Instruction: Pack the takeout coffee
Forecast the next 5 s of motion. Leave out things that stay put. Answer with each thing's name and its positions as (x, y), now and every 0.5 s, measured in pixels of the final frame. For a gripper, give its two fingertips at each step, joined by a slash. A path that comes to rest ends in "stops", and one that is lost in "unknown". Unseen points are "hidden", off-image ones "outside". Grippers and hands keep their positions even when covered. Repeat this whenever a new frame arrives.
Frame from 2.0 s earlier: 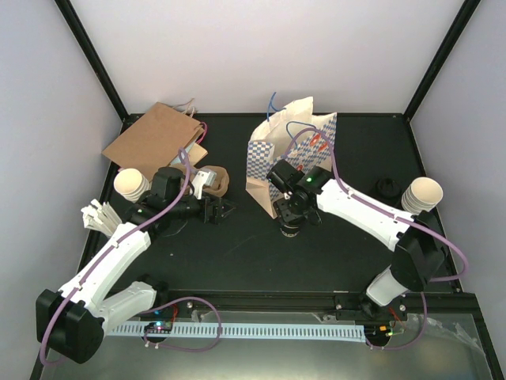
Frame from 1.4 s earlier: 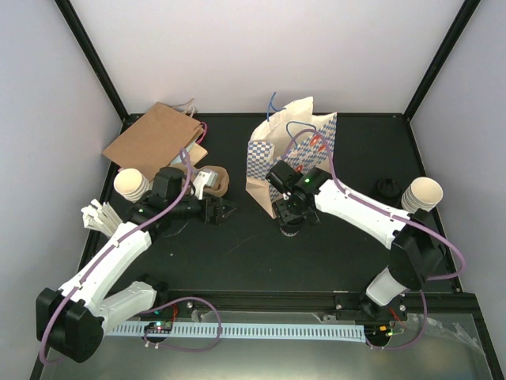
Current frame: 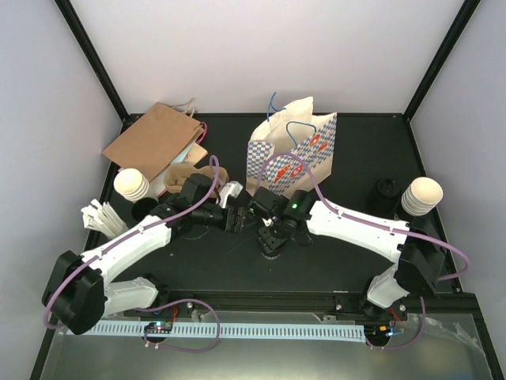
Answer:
robot's left gripper: (245, 218)/(259, 222) (244, 228)/(256, 228) (248, 230)/(258, 229) (250, 233)/(258, 231) (250, 232)/(260, 230) (254, 235)/(266, 235) stops
robot's right gripper: (263, 244)/(280, 231) (263, 245)/(280, 232) (263, 245)/(280, 232) (263, 246)/(280, 232) (263, 245)/(280, 232) (262, 244)/(280, 231) (263, 241)/(288, 224) (270, 231)/(295, 220) (282, 230)/(291, 227) (271, 233)/(271, 233) (273, 233)/(273, 233)

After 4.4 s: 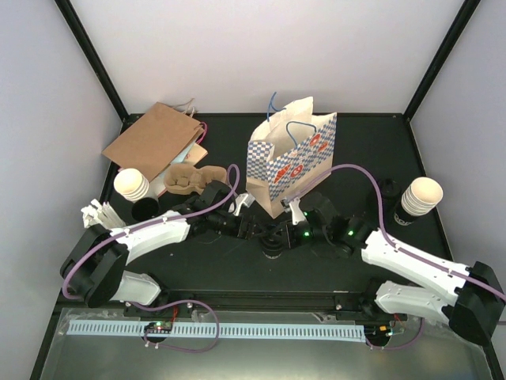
robot's left gripper: (254, 232)/(267, 233) (254, 232)/(268, 234) (256, 232)/(268, 233) (255, 231)/(268, 233) (254, 231)/(267, 233) (255, 229)/(268, 231) (246, 217)/(259, 219) (225, 207)/(244, 210) (221, 205)/(241, 209) stops
robot's right gripper: (270, 234)/(270, 234) (272, 233)/(272, 233) (278, 234)/(278, 234) (278, 237)/(278, 237) (279, 228)/(279, 228) (281, 238)/(282, 237) (271, 233)/(287, 224) (265, 242)/(290, 224) (262, 245)/(286, 228) stops

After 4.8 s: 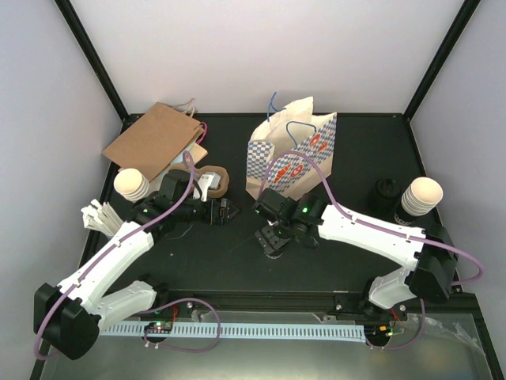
black lidded coffee cup: (273, 242) (273, 242) (273, 242) (273, 242) (273, 240) hidden hidden hidden (323, 191) (340, 167) (350, 157)
robot's left gripper: (220, 206)/(241, 210) (220, 206)/(241, 210) (220, 206)/(241, 210) (220, 206)/(241, 210) (220, 206)/(240, 210) (209, 202)/(233, 206) (203, 180)/(229, 185) (229, 128)/(253, 135) (256, 122)/(273, 129) (260, 136)/(261, 136) (255, 139)/(255, 139)
robot's right gripper: (262, 242)/(285, 224) (263, 244)/(284, 228) (263, 243)/(283, 228) (263, 243)/(283, 227) (264, 243)/(283, 227) (268, 238)/(287, 223) (285, 219)/(306, 207) (306, 210)/(329, 201) (318, 195)/(344, 187) (336, 172)/(366, 165) (348, 166)/(379, 159)

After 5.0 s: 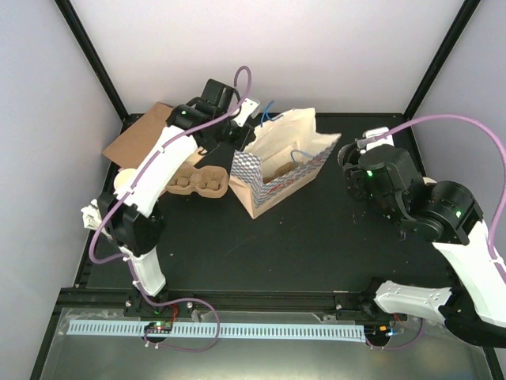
black lidded coffee cup: (351, 157) (348, 153) (327, 162) (292, 199) (267, 244) (267, 233) (264, 238) (266, 245) (268, 249) (270, 244) (269, 240)
blue checkered paper bag: (282, 162) (278, 181) (273, 190) (270, 198) (270, 224) (268, 231) (265, 238) (267, 243) (270, 246) (273, 243) (274, 241)
brown pulp cup carrier: (280, 179) (275, 201) (273, 209) (268, 210) (267, 215) (270, 221) (267, 227) (272, 230) stops
robot's left gripper: (254, 139)/(254, 139) (250, 158)/(250, 158) (246, 167)/(246, 167) (244, 170)/(244, 170) (242, 186)/(242, 186) (243, 206)/(243, 206) (242, 200)/(242, 200) (244, 201)/(244, 201) (246, 210)/(246, 210) (249, 215)/(249, 215) (249, 218)/(249, 218)
robot's right gripper: (348, 166)/(379, 159) (346, 164)/(377, 156) (331, 175)/(358, 160) (287, 200)/(304, 179) (274, 263)/(279, 235) (271, 252)/(276, 226) (267, 267)/(269, 240) (268, 279)/(269, 252) (269, 270)/(271, 245) (274, 267)/(274, 244) (270, 260)/(271, 238)

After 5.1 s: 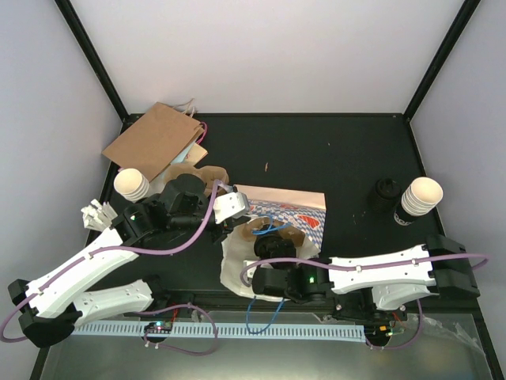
black lidded coffee cup: (269, 240) (267, 239) (266, 239) (263, 237) (260, 236) (259, 236) (256, 236) (257, 235) (259, 235) hidden hidden
robot's right gripper: (271, 261)/(271, 239) (270, 261)/(270, 239) (271, 269)/(270, 246) (264, 261)/(265, 239) (261, 256)/(262, 233) (260, 254)/(261, 232) (258, 255)/(259, 232) (257, 254)/(260, 232) (263, 250)/(266, 228) stops

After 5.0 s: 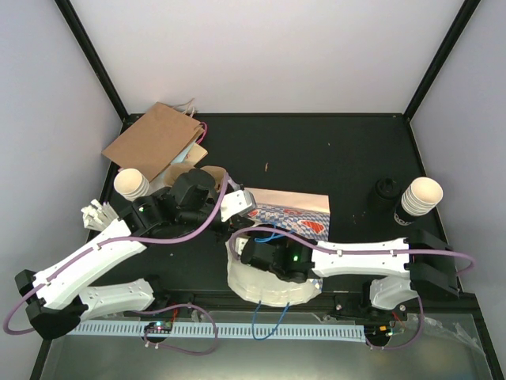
blue checkered paper bag: (277, 246) (278, 246) (281, 243) (285, 240) (286, 241) (287, 256) (287, 253) (288, 242) (293, 234) stops
brown pulp cup carrier: hidden hidden hidden hidden (285, 231) hidden hidden (292, 259) (294, 250) stops
robot's left gripper: (253, 223)/(253, 223) (253, 225)/(253, 225) (257, 222)/(257, 222) (261, 217)/(261, 217) (262, 215)/(262, 215) (262, 214)/(262, 214) (262, 208)/(262, 208) (253, 188)/(264, 192) (226, 197)/(236, 213) (229, 230)/(235, 253) (235, 229)/(238, 246)
robot's right gripper: (262, 250)/(266, 228) (262, 249)/(264, 227) (266, 243)/(268, 221) (270, 237)/(272, 215) (271, 242)/(271, 220) (271, 260)/(269, 235) (270, 271)/(267, 246) (270, 264)/(270, 240) (272, 260)/(272, 236) stops

